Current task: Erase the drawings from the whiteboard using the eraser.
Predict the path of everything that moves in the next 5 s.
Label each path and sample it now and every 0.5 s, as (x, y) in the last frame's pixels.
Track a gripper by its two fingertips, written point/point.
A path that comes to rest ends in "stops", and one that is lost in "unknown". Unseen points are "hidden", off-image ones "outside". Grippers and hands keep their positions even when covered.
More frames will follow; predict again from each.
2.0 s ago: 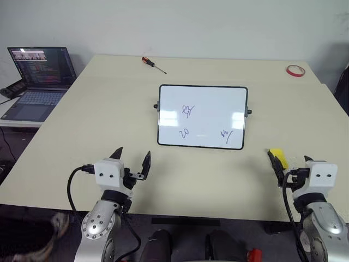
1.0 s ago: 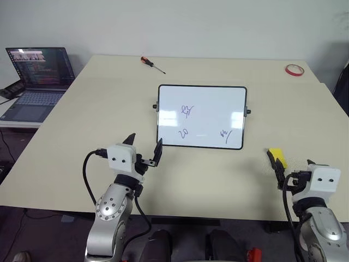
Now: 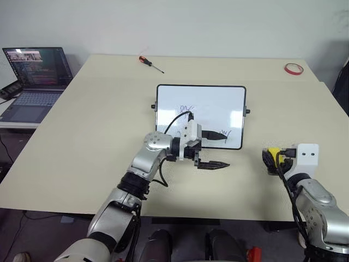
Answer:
yellow and black eraser: (278, 159) (278, 159) (278, 159) (278, 159) (275, 149) (257, 128) (237, 118) (236, 122) (235, 126) (233, 128) (232, 129)
left gripper: (227, 138)/(230, 165) (228, 142)/(229, 170) (227, 143)/(228, 171) (227, 142)/(228, 170) (216, 137)/(221, 162) (195, 134)/(208, 154) (191, 135)/(205, 155) (191, 133)/(205, 153) (190, 131)/(205, 150) stops
right gripper: (263, 151)/(292, 150) (259, 153)/(288, 152) (263, 153)/(287, 153) (268, 153)/(286, 154) (266, 144)/(283, 145) (250, 128)/(265, 125) (230, 119)/(245, 115) (229, 124)/(244, 119) (229, 128)/(243, 123) (226, 130)/(241, 125) (225, 132)/(239, 126)

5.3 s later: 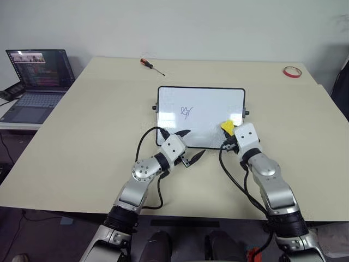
yellow and black eraser: (231, 130) (232, 132) (231, 131) (230, 130) (216, 107) (195, 107) (188, 114) (190, 109) (185, 105) (196, 110) (194, 112)
left gripper: (191, 130)/(206, 150) (189, 131)/(203, 150) (178, 129)/(195, 145) (168, 126)/(188, 140) (152, 125)/(174, 135) (148, 125)/(171, 134) (148, 124)/(171, 134) (150, 124)/(173, 133) (151, 125)/(173, 135) (152, 128)/(174, 138) (153, 129)/(175, 139)
right gripper: (224, 133)/(238, 127) (225, 135)/(239, 128) (224, 133)/(237, 126) (223, 132)/(235, 125) (209, 109)/(221, 103) (189, 110)/(201, 102) (183, 117)/(194, 110) (185, 113)/(196, 105) (179, 109)/(190, 100) (189, 113)/(200, 105) (188, 114)/(198, 106)

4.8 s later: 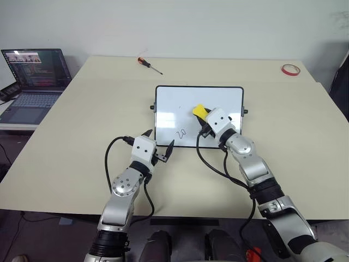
yellow and black eraser: (203, 114) (184, 109) (193, 114) (201, 116) (201, 113) (199, 114) (194, 120) (186, 133) (204, 118) (232, 127) (253, 140)
left gripper: (153, 129)/(174, 139) (153, 129)/(175, 139) (153, 131)/(176, 140) (155, 133)/(177, 142) (154, 140)/(176, 150) (154, 139)/(176, 150) (154, 140)/(176, 150) (154, 141)/(176, 152) (153, 139)/(175, 150) (160, 136)/(179, 151) (184, 140)/(195, 160)
right gripper: (196, 116)/(206, 108) (179, 112)/(189, 104) (187, 116)/(197, 108) (195, 119)/(204, 111) (195, 116)/(204, 107) (193, 117)/(202, 108) (189, 124)/(196, 114) (181, 137)/(187, 127) (198, 121)/(208, 113) (224, 129)/(236, 121) (245, 142)/(259, 136)

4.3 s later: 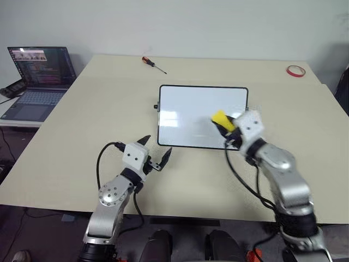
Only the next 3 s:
yellow and black eraser: (223, 122) (244, 135) (266, 148) (276, 157) (274, 159) (275, 162) (275, 163)
left gripper: (151, 135)/(172, 147) (175, 138)/(188, 156) (199, 142)/(204, 166) (212, 144)/(212, 170) (212, 144)/(212, 171) (214, 144)/(214, 170) (167, 118)/(184, 136)
right gripper: (215, 124)/(227, 116) (237, 137)/(250, 130) (258, 149)/(273, 144) (268, 157)/(284, 154) (265, 157)/(282, 155) (263, 155)/(288, 154) (278, 148)/(310, 148)

